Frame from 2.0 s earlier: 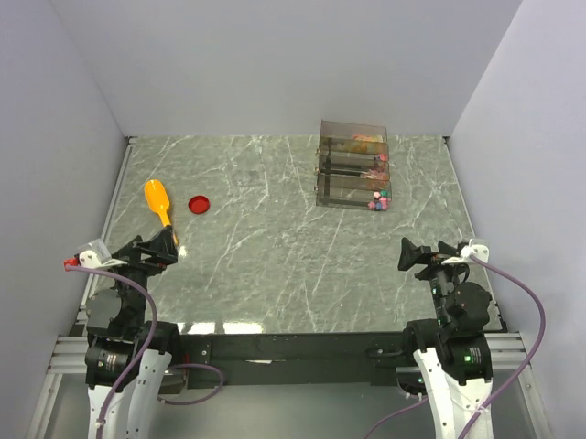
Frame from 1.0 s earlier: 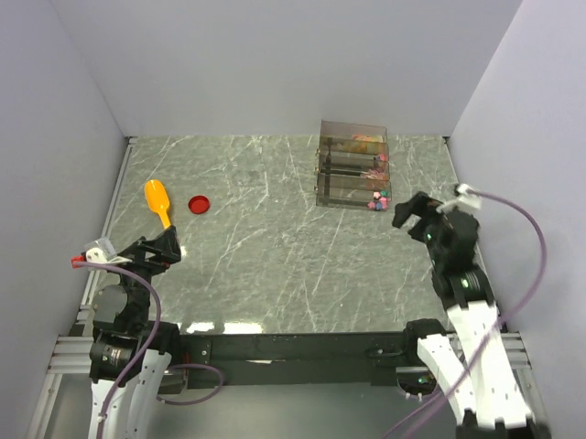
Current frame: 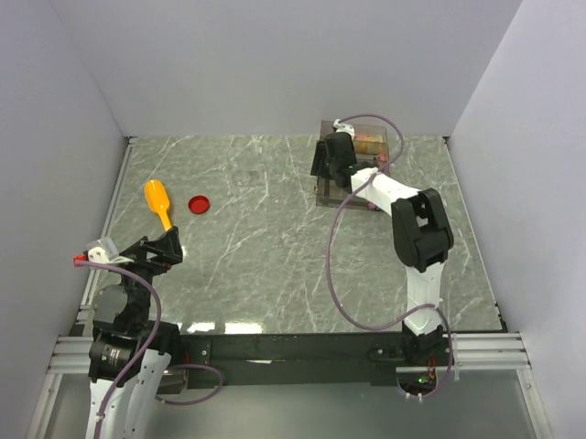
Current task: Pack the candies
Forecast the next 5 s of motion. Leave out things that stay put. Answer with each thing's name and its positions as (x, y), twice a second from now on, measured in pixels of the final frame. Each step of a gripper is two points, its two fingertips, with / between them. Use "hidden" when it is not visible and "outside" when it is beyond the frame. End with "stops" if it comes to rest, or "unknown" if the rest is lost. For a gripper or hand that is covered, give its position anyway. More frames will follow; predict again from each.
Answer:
clear compartment candy box: (353, 166) (353, 166) (351, 167) (328, 206) (323, 233) (319, 251) (318, 256) stops
colourful star candies: (379, 200) (379, 200) hidden hidden (374, 241) hidden hidden hidden hidden hidden hidden
robot's left gripper: (146, 236)/(174, 226) (147, 236)/(174, 226) (147, 236)/(175, 226) (148, 237)/(176, 227) (153, 235)/(181, 228) (151, 234)/(180, 227) (151, 234)/(180, 227) (167, 208)/(197, 196) (192, 163)/(220, 153) (214, 157)/(229, 153) (225, 162)/(226, 162)
robot's right gripper: (315, 167)/(332, 170) (314, 165)/(322, 166) (320, 178)/(320, 178) (306, 229)/(306, 229) (303, 258)/(303, 258) (299, 280)/(299, 280) (293, 288)/(294, 287) (284, 276)/(308, 264) (311, 274)/(337, 263) (316, 280)/(342, 268) (316, 280)/(342, 268)

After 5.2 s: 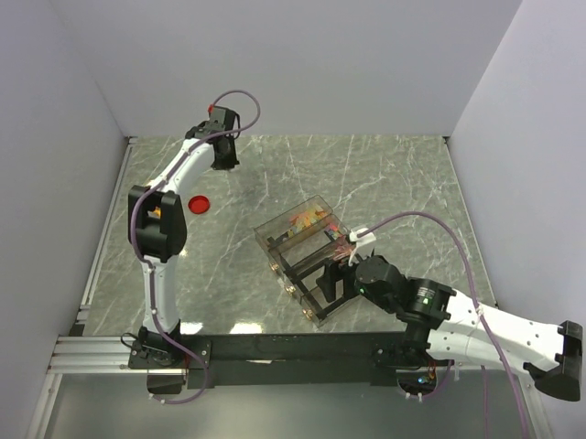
yellow plastic scoop: (160, 206) (160, 206) (160, 206) (160, 206) (160, 206) (160, 206) (160, 206) (159, 206) (154, 208) (186, 218) (230, 231)
small clear jar: (242, 174) (247, 193) (250, 204) stops
robot's left gripper: (228, 168)/(229, 168) (244, 198)/(245, 198) (239, 193)/(240, 193) (227, 184)/(243, 185) (164, 200)/(192, 187) (149, 222)/(170, 206) (155, 231)/(167, 221) (161, 227)/(173, 218) (163, 229)/(169, 225) (184, 209)/(191, 207) (240, 236)/(246, 238)
robot's right gripper: (317, 279)/(343, 268) (321, 281)/(347, 271) (322, 283)/(347, 273) (323, 284)/(348, 274) (324, 284)/(349, 274) (324, 287)/(349, 277) (326, 287)/(350, 277) (326, 288)/(351, 278) (326, 289)/(351, 279) (318, 281)/(343, 270) (326, 237)/(353, 232)

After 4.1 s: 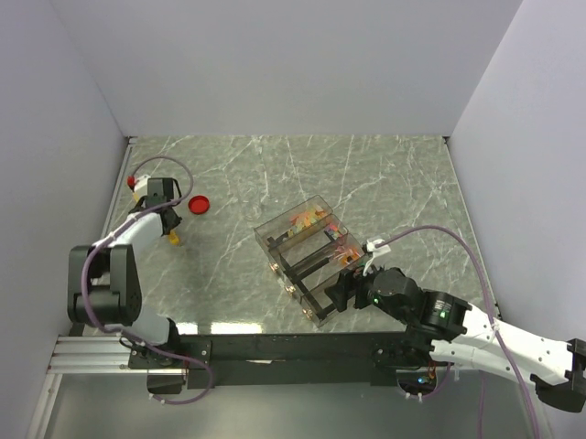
yellow plastic scoop: (152, 209) (197, 222) (241, 235) (286, 248) (291, 252) (295, 255) (298, 255) (300, 254) (298, 252) (290, 246) (275, 236)
robot's left gripper: (162, 227)/(168, 223) (197, 211)/(204, 210) (247, 243)/(253, 246) (267, 259)/(270, 265) (269, 260)/(272, 266) (267, 248)/(276, 268) (271, 255)/(277, 271) (273, 259)/(278, 272) (274, 262)/(277, 269) (266, 252)/(270, 258) (256, 246)/(261, 251)
robot's right gripper: (326, 289)/(350, 279) (315, 276)/(341, 264) (326, 229)/(353, 224) (315, 223)/(336, 221) (313, 238)/(318, 238) (313, 247)/(314, 248) (317, 244)/(318, 244) (318, 244)/(318, 244) (318, 246)/(318, 246) (333, 242)/(341, 242) (327, 287)/(333, 286)

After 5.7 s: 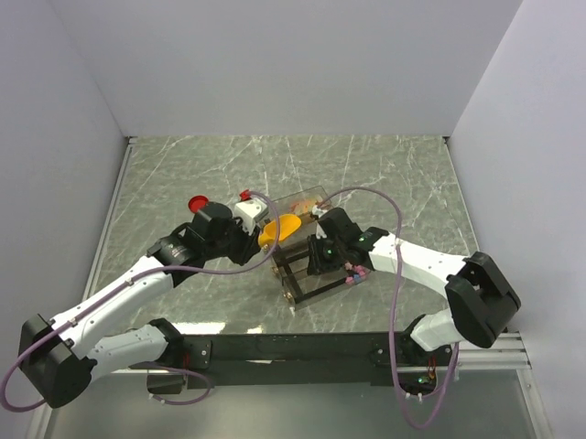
yellow plastic scoop: (272, 233) (289, 259) (298, 277) (299, 278) (299, 278) (306, 274) (311, 273) (314, 273) (316, 272) stops
colourful star candies: (355, 272) (353, 270) (353, 271) (353, 270) (353, 271) (350, 272) (350, 272) (349, 271) (349, 270) (347, 268) (343, 266)
robot's left gripper: (254, 244)/(260, 249) (269, 260)/(272, 267) (281, 274)/(283, 280) (284, 274)/(287, 281) (284, 275)/(286, 281) (291, 271)/(292, 277) (296, 272)/(297, 279) (298, 272)/(300, 278) (300, 270)/(301, 276) (304, 270)/(305, 277) (308, 281)/(312, 287)
robot's right gripper: (309, 271)/(314, 270) (342, 246)/(350, 245) (357, 260)/(363, 261) (363, 257)/(369, 258) (362, 260)/(368, 260) (360, 265)/(360, 265) (359, 265)/(359, 265) (359, 265)/(359, 265) stops

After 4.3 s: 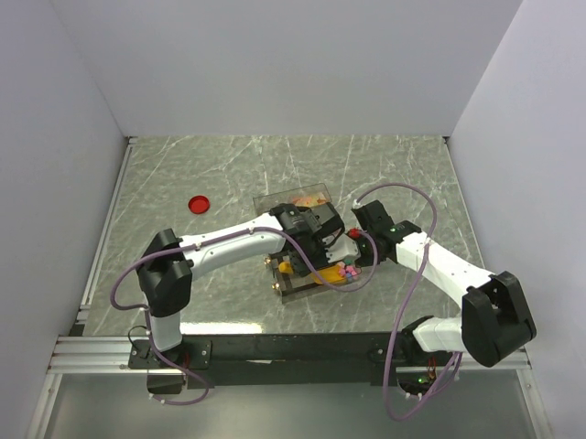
clear compartment candy box: (308, 242) (305, 241) (302, 240) (300, 240) (299, 239) (298, 237) (296, 236) (294, 232) (294, 227) (295, 223) (297, 221)
yellow plastic scoop: (319, 272) (319, 273) (319, 274) (320, 274) (318, 275) (317, 274) (314, 272) (307, 266) (301, 263) (303, 258) (306, 255)
small clear jar: (246, 201) (244, 200) (241, 199) (239, 198) stops
colourful star candies: (348, 269) (345, 266) (341, 264) (339, 262) (338, 261) (337, 260) (334, 259) (329, 258) (324, 255) (326, 251) (329, 248)
robot's left gripper: (304, 269)/(305, 276) (308, 278)/(311, 284) (306, 281)/(310, 287) (302, 277)/(307, 283) (304, 277)/(309, 282) (301, 277)/(305, 282) (296, 275)/(301, 280) (288, 270)/(292, 276) (283, 265)/(286, 271) (286, 260)/(289, 266) (291, 257)/(293, 264)
robot's right gripper: (356, 264)/(356, 264) (355, 264)/(355, 264) (355, 263)/(355, 263) (349, 260)/(349, 260) (349, 258)/(349, 258) (348, 257)/(348, 257) (346, 257)/(346, 257) (343, 255)/(343, 255) (340, 253)/(340, 253) (339, 250)/(339, 250) (340, 247)/(340, 247)

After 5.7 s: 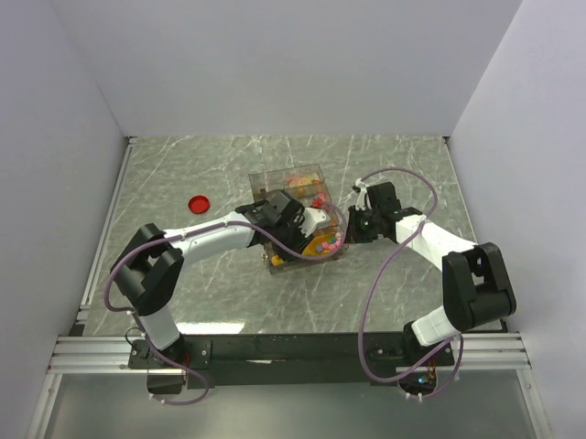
robot's left gripper: (296, 254)/(300, 260) (297, 254)/(300, 259) (299, 250)/(302, 256) (299, 249)/(302, 255) (300, 247)/(303, 252) (301, 247)/(304, 252) (298, 245)/(301, 250) (299, 244)/(302, 249) stops

